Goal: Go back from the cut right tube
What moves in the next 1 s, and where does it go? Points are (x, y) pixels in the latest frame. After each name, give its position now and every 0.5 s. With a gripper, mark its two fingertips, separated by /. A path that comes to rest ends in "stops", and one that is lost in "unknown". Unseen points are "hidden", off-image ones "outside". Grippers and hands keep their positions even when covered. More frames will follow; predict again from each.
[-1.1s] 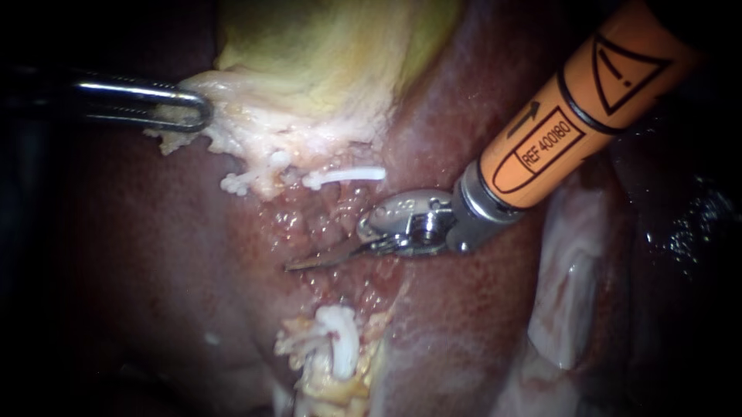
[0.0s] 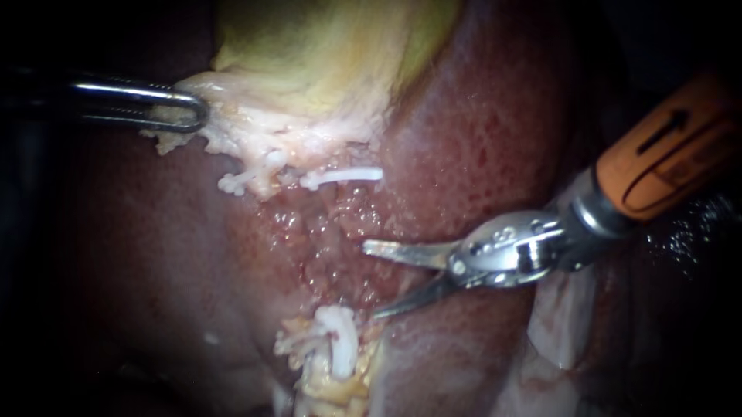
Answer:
yellow-green gallbladder: (319, 79) (319, 79) (334, 82)
left gripper (grasping forceps): (208, 110)/(204, 119) (212, 111)/(209, 120) (249, 135)/(244, 145)
right gripper (curved scissors): (364, 247)/(372, 316) (446, 216)/(453, 287) (463, 210)/(470, 281)

